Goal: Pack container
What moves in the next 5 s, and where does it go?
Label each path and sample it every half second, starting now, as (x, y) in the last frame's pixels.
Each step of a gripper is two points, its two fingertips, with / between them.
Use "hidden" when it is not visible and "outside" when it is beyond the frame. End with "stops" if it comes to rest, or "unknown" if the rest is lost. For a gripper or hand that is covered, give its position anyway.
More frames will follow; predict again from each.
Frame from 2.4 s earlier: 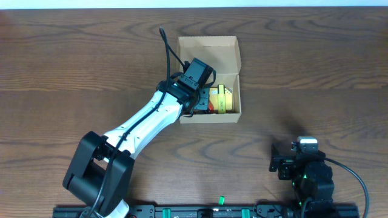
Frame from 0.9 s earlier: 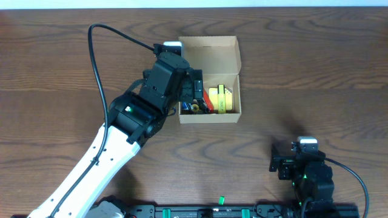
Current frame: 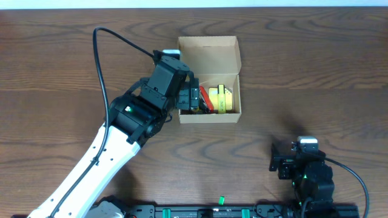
robot's left gripper: (160, 83)/(193, 84) (167, 88)/(179, 88) (164, 85)/(164, 85) (152, 78)/(153, 78) (157, 70)/(157, 69) (145, 53)/(145, 52) (143, 53)/(143, 52) (160, 56)/(160, 56) (166, 51)/(166, 50) (175, 54)/(175, 54) (179, 56)/(180, 55)
robot's right gripper: (273, 145)/(305, 145) (264, 141)/(293, 139) (262, 140)/(286, 143) (257, 124)/(280, 124) (252, 68)/(272, 71) (259, 64)/(259, 64) (263, 64)/(263, 64) (258, 69)/(258, 69) (253, 65)/(253, 65) (250, 65)/(250, 65) (242, 62)/(242, 62)

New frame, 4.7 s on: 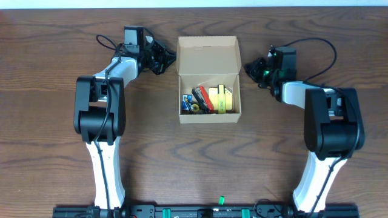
robot's left gripper: (177, 55)/(177, 55) (181, 56)/(181, 56) (183, 57)/(184, 57) (185, 57)/(185, 57) (188, 54)/(188, 54) (183, 49)/(183, 49) (185, 39)/(185, 39) (185, 40)/(185, 40) (187, 39)/(187, 38) (194, 39)/(194, 39) (198, 39)/(198, 38)
robot's right gripper: (245, 65)/(245, 65) (240, 61)/(240, 61) (235, 59)/(235, 59) (235, 56)/(235, 56) (233, 53)/(233, 53) (231, 50)/(231, 50) (229, 47)/(229, 47) (228, 46)/(228, 46) (231, 45)/(231, 45) stops

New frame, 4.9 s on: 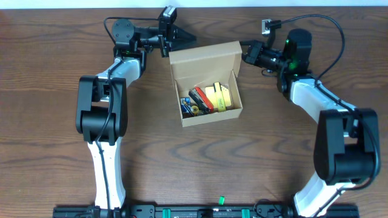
cardboard box with hinged lid: (207, 84) (208, 91) (209, 94) (209, 96) (209, 98) (209, 99) (209, 99) (209, 99) (207, 99) (202, 96) (210, 90)
robot's left gripper: (196, 38)/(196, 37) (205, 41)/(205, 41) (205, 41)/(205, 41) (205, 41)/(205, 41) (207, 23)/(207, 22) (222, 22)/(222, 17) (210, 23)/(210, 5) (210, 23)/(210, 5) (210, 23)/(210, 5) (204, 20)/(203, 2) (204, 20)/(203, 2)
robot's right gripper: (232, 45)/(232, 45) (231, 48)/(231, 48) (229, 56)/(229, 56) (216, 73)/(216, 73) (218, 74)/(218, 74) (215, 77)/(215, 77) (212, 91)/(212, 91) (215, 100)/(215, 100) (211, 108)/(211, 108) (198, 108)/(207, 105) (197, 106)/(223, 94)

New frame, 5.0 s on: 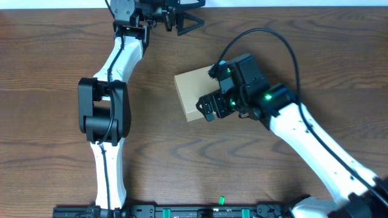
robot's left gripper: (204, 20)/(203, 2) (193, 16)/outside (190, 15)/outside (190, 15)/outside (190, 15)/outside outside outside (147, 9)/outside (101, 39)/(133, 32) (86, 99)/(122, 96) (91, 133)/(122, 127)
robot's right gripper: (197, 106)/(223, 94) (256, 91)/(290, 81) (293, 125)/(333, 118) (284, 134)/(320, 131) (283, 138)/(318, 136) stops

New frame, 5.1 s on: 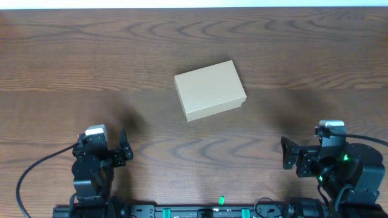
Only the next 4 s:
robot's left gripper: (92, 135)/(123, 130) (97, 141)/(127, 138) stops
robot's right gripper: (282, 138)/(317, 137) (282, 138)/(317, 137) (282, 138)/(317, 137) (284, 138)/(319, 137) (278, 143)/(311, 141) (274, 147)/(305, 145) stops

